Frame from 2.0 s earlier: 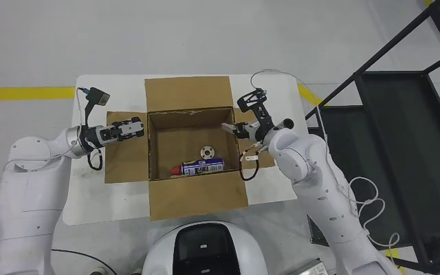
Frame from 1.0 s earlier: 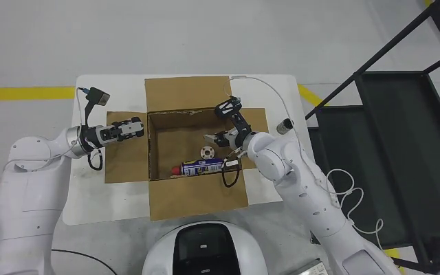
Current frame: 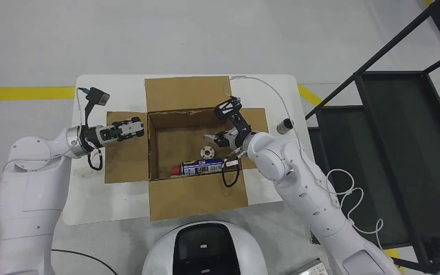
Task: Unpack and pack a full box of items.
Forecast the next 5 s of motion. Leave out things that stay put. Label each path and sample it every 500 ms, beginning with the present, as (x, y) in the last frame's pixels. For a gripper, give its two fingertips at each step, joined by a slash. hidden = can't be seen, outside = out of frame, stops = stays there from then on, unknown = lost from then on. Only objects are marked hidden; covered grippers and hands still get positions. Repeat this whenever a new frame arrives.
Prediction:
round metal flange: (208, 153) hidden hidden hidden hidden hidden hidden hidden (197, 143) stops
robot's right gripper: (203, 139)/(236, 119) (187, 151)/(220, 137) (185, 150)/(219, 141) (184, 151)/(218, 142) (184, 155)/(217, 146) (187, 154)/(219, 147) (190, 155)/(217, 149) (193, 148)/(204, 145) (191, 141)/(203, 138) stops

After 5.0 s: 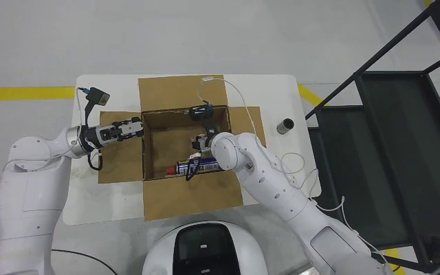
round metal flange: (197, 143) (199, 142) (211, 141) (238, 146) (265, 151) (275, 152) (282, 151) (285, 151) (285, 151) (285, 151) hidden
robot's right gripper: (190, 141)/(202, 138) (190, 141)/(202, 138) (212, 139)/(224, 136) (257, 150)/(268, 150) (257, 150)/(268, 150) (281, 153)/(292, 156) (278, 146)/(288, 150) (277, 146)/(287, 150) (275, 139)/(302, 152) (264, 134)/(293, 139) (242, 135)/(272, 133)

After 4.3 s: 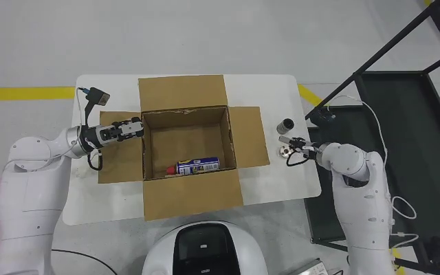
blue spray can with red cap: (194, 166) (194, 166) (194, 166) (194, 166) (194, 166) (194, 166) (194, 166) (194, 166) (194, 166) (193, 160) (193, 154)
robot's left gripper: (147, 125)/(141, 126) (147, 125)/(141, 126) (147, 125)/(141, 126) (147, 125)/(141, 126) (146, 124)/(140, 126) (117, 120)/(109, 120) stops
robot's right gripper: (278, 137)/(305, 149) (241, 135)/(271, 133) (238, 135)/(268, 130) (203, 159)/(217, 123) (200, 158)/(213, 122) (198, 162)/(210, 124) (194, 169)/(199, 132) (193, 172)/(197, 135) (188, 177)/(191, 142) (190, 178)/(195, 145) (192, 171)/(195, 155)

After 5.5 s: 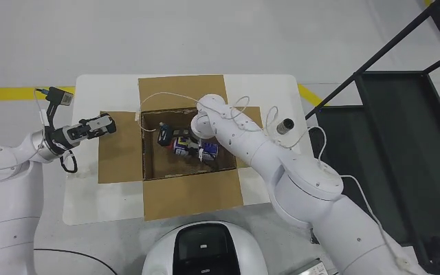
blue spray can with red cap: (192, 148) (190, 141) (197, 136) (215, 134) (219, 134) (271, 135) (299, 135) (303, 141) (306, 152) (304, 157) (301, 161)
robot's right gripper: (187, 158)/(189, 144) (183, 149)/(185, 134) (194, 152)/(196, 133) (214, 147)/(217, 127) (214, 147)/(217, 127) (256, 136)/(263, 118) (292, 142)/(300, 126) (293, 141)/(301, 125) (301, 158)/(310, 149) (298, 160)/(307, 151) (292, 164)/(301, 156)

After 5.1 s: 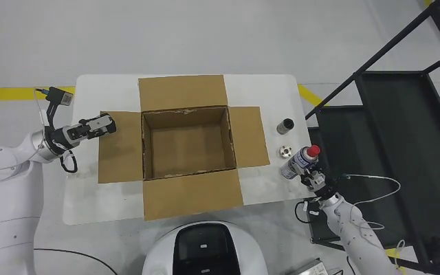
blue spray can with red cap: (300, 162) (299, 160) (297, 163) (296, 164) (297, 164) (298, 164) (300, 149) (282, 138) (265, 133) (249, 131) (230, 137)
robot's right gripper: (292, 163)/(302, 155) (290, 160)/(302, 154) (285, 170)/(306, 156) (288, 179)/(311, 164) (282, 168)/(305, 153) (287, 166)/(298, 157) (287, 155)/(299, 141) (261, 140)/(274, 127) (261, 140)/(274, 127) (234, 143)/(246, 126) (206, 158)/(212, 138)

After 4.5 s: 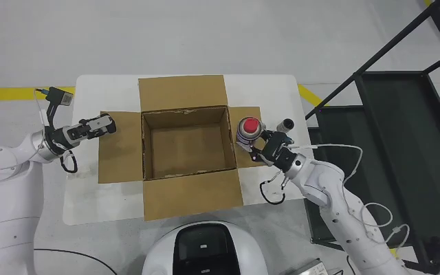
blue spray can with red cap: (249, 131) (230, 137) (212, 143) (199, 152) (194, 164) (192, 169) stops
robot's right gripper: (234, 143)/(246, 126) (206, 158)/(212, 138) (199, 158)/(201, 140) (197, 172)/(201, 136) (198, 178)/(203, 132) (255, 158)/(276, 125) (278, 161)/(302, 139) (274, 163)/(298, 146) (271, 159)/(295, 145) (273, 158)/(292, 147) (279, 146)/(287, 141)

